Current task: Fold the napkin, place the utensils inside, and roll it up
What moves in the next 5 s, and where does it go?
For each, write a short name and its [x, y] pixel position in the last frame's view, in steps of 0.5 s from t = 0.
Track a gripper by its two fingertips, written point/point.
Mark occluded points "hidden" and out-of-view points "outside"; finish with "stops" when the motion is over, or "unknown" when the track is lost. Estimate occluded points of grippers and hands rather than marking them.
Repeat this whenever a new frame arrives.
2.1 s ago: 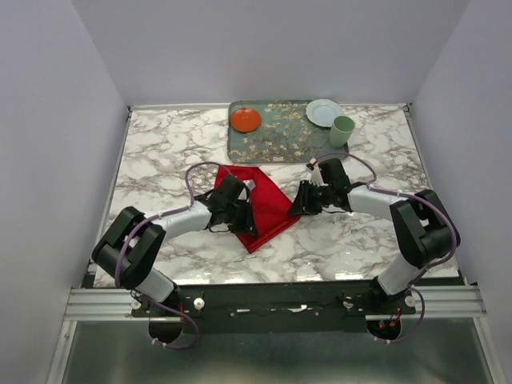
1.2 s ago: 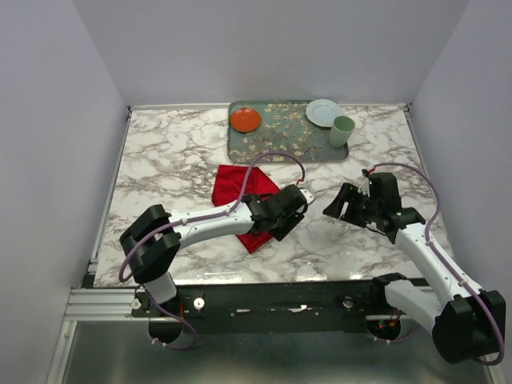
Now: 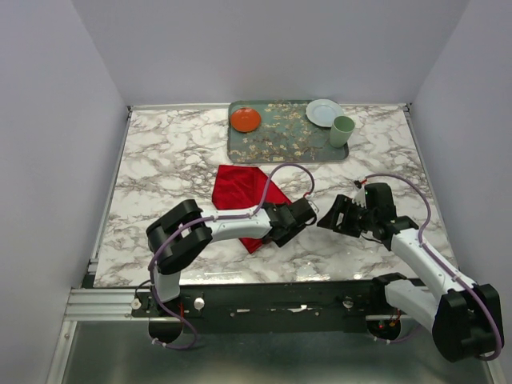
red cloth napkin: [252, 205] [251, 204] [254, 205] [258, 212] [261, 217] [261, 218] [260, 220] [261, 223] stops
robot's left gripper: [270, 226]/[278, 236] [273, 222]/[278, 229] [279, 225]/[280, 226] [289, 232]/[289, 232] [290, 235]/[290, 236] [290, 235]/[290, 235] [291, 236]/[291, 236] [290, 238]/[294, 241] [280, 225]/[294, 233] [286, 234]/[286, 234] [283, 238]/[283, 238]
robot's right gripper: [319, 223]/[333, 229] [318, 225]/[332, 231] [311, 226]/[326, 235] [295, 222]/[306, 234] [290, 219]/[299, 233] [293, 222]/[298, 232] [292, 225]/[294, 229] [294, 228]/[294, 228] [293, 226]/[297, 230] [288, 224]/[303, 234] [290, 237]/[304, 245]

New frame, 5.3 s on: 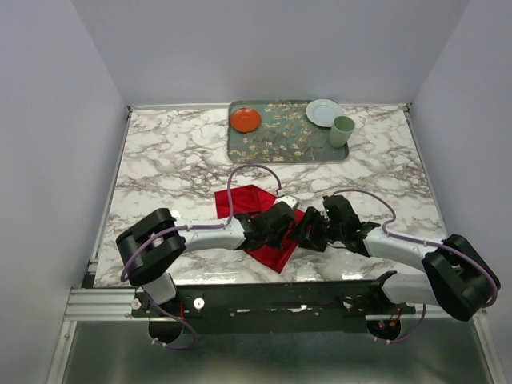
red cloth napkin: [261, 224] [261, 224] [261, 224] [262, 224] [262, 224] [262, 224] [262, 224] [262, 224] [261, 224] [265, 226] [270, 230]
robot's left gripper: [280, 239]/[280, 239] [283, 239]/[283, 239] [279, 237]/[280, 238] [288, 231]/[302, 241] [287, 241]/[300, 253] [284, 241]/[292, 248] [283, 240]/[293, 249] [287, 245]/[291, 248] [287, 245]/[287, 245] [292, 247]/[292, 247] [296, 252]/[296, 252]
robot's right gripper: [287, 237]/[299, 245] [286, 237]/[295, 243] [287, 236]/[298, 244] [327, 216]/[344, 228] [333, 220]/[349, 233] [331, 223]/[347, 236] [330, 224]/[345, 236] [329, 225]/[344, 237] [323, 227]/[336, 238] [306, 228]/[318, 239] [292, 234]/[305, 244]

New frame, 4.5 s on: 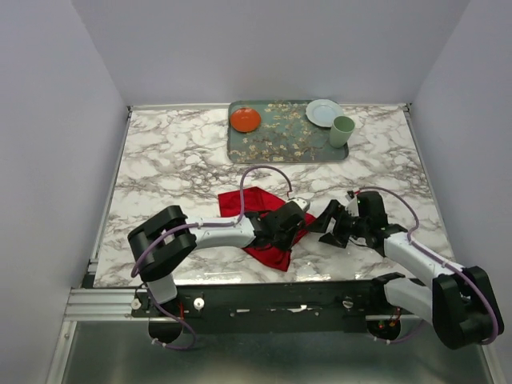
robot's left gripper: [292, 246]/[292, 246] [296, 252]/[296, 252] [296, 252]/[296, 252] [297, 254]/[297, 254] [292, 250]/[298, 255] [278, 245]/[297, 263] [284, 254]/[286, 256] [285, 251]/[286, 252] [289, 255]/[290, 256] stops
robot's right gripper: [307, 227]/[320, 238] [292, 233]/[305, 243] [294, 238]/[306, 249] [290, 243]/[297, 250] [294, 246]/[294, 246] [296, 247]/[296, 247] [295, 246]/[295, 246] [292, 239]/[296, 243] [293, 217]/[313, 221] [293, 227]/[309, 226] [297, 243]/[299, 242]

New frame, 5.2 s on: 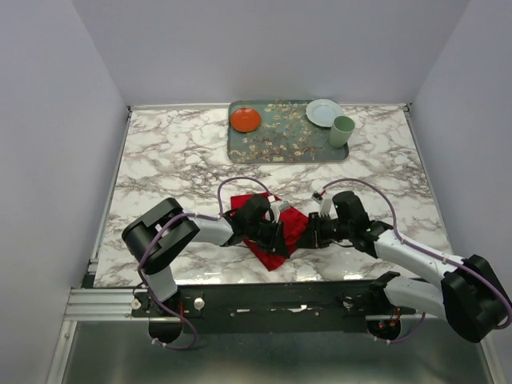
robot's left gripper: [289, 255]/[290, 255] [288, 255]/[289, 255] [284, 252]/[288, 254] [274, 237]/[286, 242] [282, 232]/[285, 234] [279, 246]/[282, 249] [279, 246]/[282, 250] [287, 248]/[289, 250] [281, 251]/[287, 257] [279, 247]/[285, 253] [275, 244]/[283, 252]
robot's right gripper: [295, 245]/[296, 244] [290, 242]/[292, 242] [285, 239]/[287, 239] [284, 240]/[285, 240] stops

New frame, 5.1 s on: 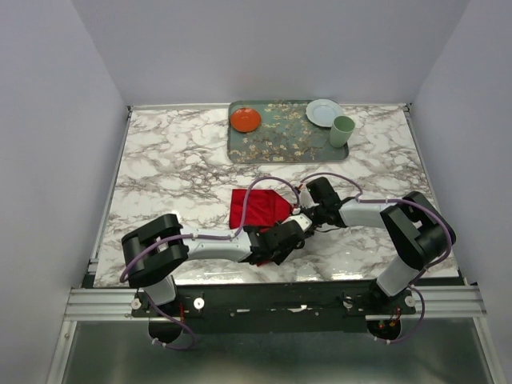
red cloth napkin: [264, 222] [267, 223] [269, 225] [269, 230] [264, 234] [263, 235] stops
robot's left gripper: [275, 245]/[282, 253] [280, 247]/[282, 249] [289, 247]/[291, 248] [285, 250]/[286, 251] [283, 248]/[284, 249] [286, 246]/[286, 247] [286, 249]/[287, 249] [286, 235]/[293, 239] [279, 243]/[292, 252] [285, 244]/[295, 252] [285, 245]/[295, 254]
robot's right gripper: [280, 241]/[281, 241] [280, 240]/[282, 240] [292, 217]/[300, 220] [300, 214]/[316, 221] [295, 231]/[308, 239] [290, 234]/[297, 239] [290, 236]/[290, 236] [292, 239]/[292, 239] stops

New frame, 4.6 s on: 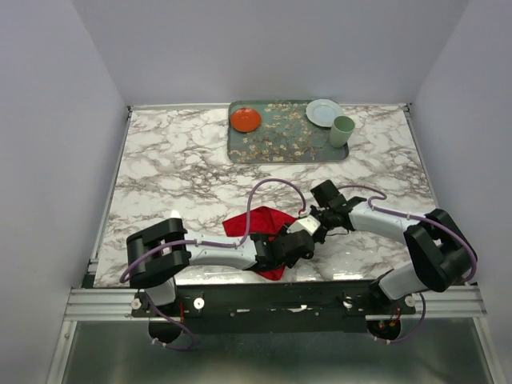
robot's left gripper: [285, 244]/[294, 252] [285, 246]/[295, 254] [290, 251]/[290, 251] [284, 250]/[284, 250] [285, 252]/[285, 252] [283, 253]/[283, 253] [284, 250]/[284, 250] [283, 250]/[283, 250] [279, 248]/[279, 248] [279, 249]/[279, 249] [273, 246]/[279, 247]
robot's right gripper: [294, 242]/[294, 242] [295, 241]/[295, 241] [296, 242]/[296, 242] [288, 228]/[306, 237] [288, 232]/[300, 236] [283, 235]/[289, 236] [278, 227]/[294, 231] [282, 233]/[296, 235] [276, 232]/[277, 233] [273, 239]/[274, 239] [271, 241]/[272, 242]

